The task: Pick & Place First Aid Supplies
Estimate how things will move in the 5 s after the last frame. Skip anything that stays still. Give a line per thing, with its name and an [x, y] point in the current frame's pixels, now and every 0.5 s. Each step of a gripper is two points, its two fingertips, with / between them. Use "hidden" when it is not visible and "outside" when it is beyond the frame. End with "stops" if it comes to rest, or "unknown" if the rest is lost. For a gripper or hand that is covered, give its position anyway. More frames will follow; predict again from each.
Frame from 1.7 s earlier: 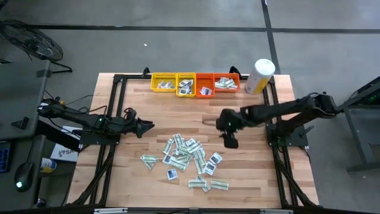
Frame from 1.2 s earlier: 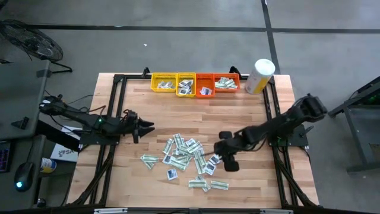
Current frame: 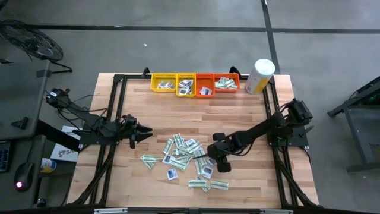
blue and white wipe packet: [213, 159] [212, 158] [204, 133] [196, 109] [192, 95] [197, 88] [198, 88] [199, 86] [199, 86] [199, 87] [195, 86]
robot's left gripper: [152, 130]/[152, 134] [152, 130]/[152, 134] [152, 125]/[152, 129] [147, 109]/[149, 113] [167, 97]/[171, 102] [190, 89]/[195, 97] [193, 84]/[199, 91] [194, 86]/[198, 91] [194, 85]/[198, 90] [196, 87]/[197, 89] [195, 87]/[195, 87]
robot's right gripper: [217, 158]/[216, 153] [217, 157]/[217, 157] [209, 133]/[209, 133] [195, 106]/[195, 106] [193, 94]/[193, 94] [198, 87]/[198, 87] [200, 86]/[200, 86] stops

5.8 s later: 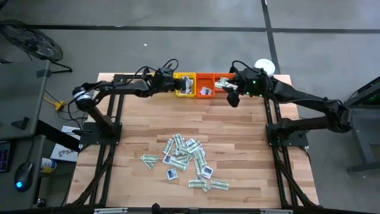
robot's left gripper: [185, 83]/[185, 83] [187, 85]/[187, 85] [185, 85]/[185, 85] [185, 84]/[188, 85] [181, 81]/[185, 83] [178, 84]/[182, 87] [175, 93]/[177, 97] [165, 108]/[167, 113] [161, 115]/[163, 120] [161, 117]/[164, 122] [162, 121]/[164, 127]
robot's right gripper: [222, 88]/[226, 82] [228, 88]/[232, 82] [229, 89]/[233, 83] [229, 89]/[233, 84] [227, 99]/[230, 94] [225, 109]/[229, 105] [219, 140]/[225, 137] [217, 172]/[223, 171] [224, 190]/[229, 189] [224, 193]/[228, 192] [226, 190]/[230, 189]

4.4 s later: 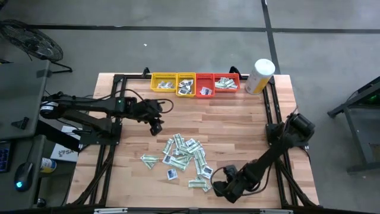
green and white wrapped bandage: [220, 185] [219, 185] [218, 186] [216, 186] [215, 186] [213, 186] [211, 185] [216, 172] [220, 136] [226, 98] [227, 79]
robot's right gripper: [224, 192]/[229, 191] [225, 190]/[229, 189] [225, 187]/[229, 186] [224, 187]/[228, 186] [219, 187]/[223, 186] [220, 185]/[222, 185] [220, 184]/[220, 184] [223, 170]/[223, 170] [228, 133]/[228, 133] [231, 97]/[231, 97] [231, 74]/[231, 74]

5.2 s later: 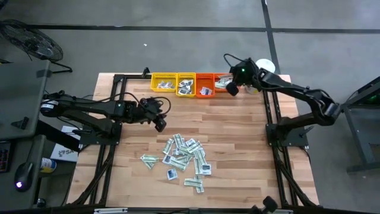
robot's left gripper: [162, 111]/[166, 115] [161, 108]/[166, 112] [161, 108]/[166, 112] [162, 109]/[166, 113] [163, 112]/[166, 117] [172, 118]/[175, 124] [183, 134]/[183, 135] [189, 148]/[189, 148] [190, 150]/[190, 150] stops
robot's right gripper: [233, 76]/[233, 76] [231, 79]/[231, 79] [231, 79]/[233, 79] [222, 76]/[227, 75] [207, 90]/[210, 88] [210, 112]/[213, 110] [215, 120]/[219, 119] [213, 131]/[217, 130] [212, 132]/[215, 131] [211, 131]/[213, 130] [208, 135]/[211, 134]

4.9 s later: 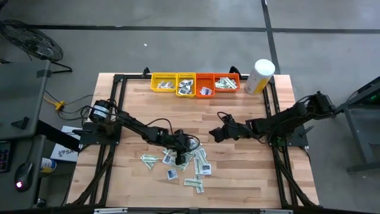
green and white wrapped bandage: [195, 148] [195, 148] [195, 148] [195, 148] [195, 147] [195, 144] [201, 126] [214, 101] [224, 84] hidden hidden
robot's left gripper: [190, 151]/[190, 151] [190, 151]/[190, 151] [189, 152]/[189, 152] [189, 152]/[189, 152] [189, 152]/[189, 152] [188, 144]/[188, 147] [181, 125]/[182, 128] [180, 122]/[182, 125] [179, 118]/[181, 122] stops
robot's right gripper: [209, 132]/[211, 131] [200, 144]/[205, 142] [195, 147]/[200, 145] [197, 146]/[200, 145] [199, 146]/[199, 146] [199, 146]/[199, 146] [204, 124]/[204, 124] [221, 95]/[221, 95] [229, 84]/[229, 84] [225, 79]/[225, 79] [225, 80]/[225, 80]

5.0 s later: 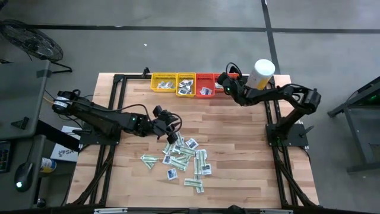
robot's left gripper: [178, 119]/[180, 122] [177, 121]/[179, 124] [176, 123]/[177, 126] [175, 123]/[176, 126] [173, 124]/[175, 127] [173, 128]/[174, 130] [173, 131]/[176, 136] [172, 135]/[176, 140] [173, 137]/[175, 140] [173, 138]/[173, 139] [175, 136]/[175, 136]
robot's right gripper: [225, 80]/[225, 80] [225, 77]/[228, 81] [227, 68]/[230, 72] [204, 79]/[207, 80] [197, 112]/[199, 110] [197, 125]/[200, 123] [197, 127]/[200, 124] [198, 127]/[200, 124] [198, 127]/[201, 124] [198, 127]/[201, 124] [197, 131]/[200, 128]

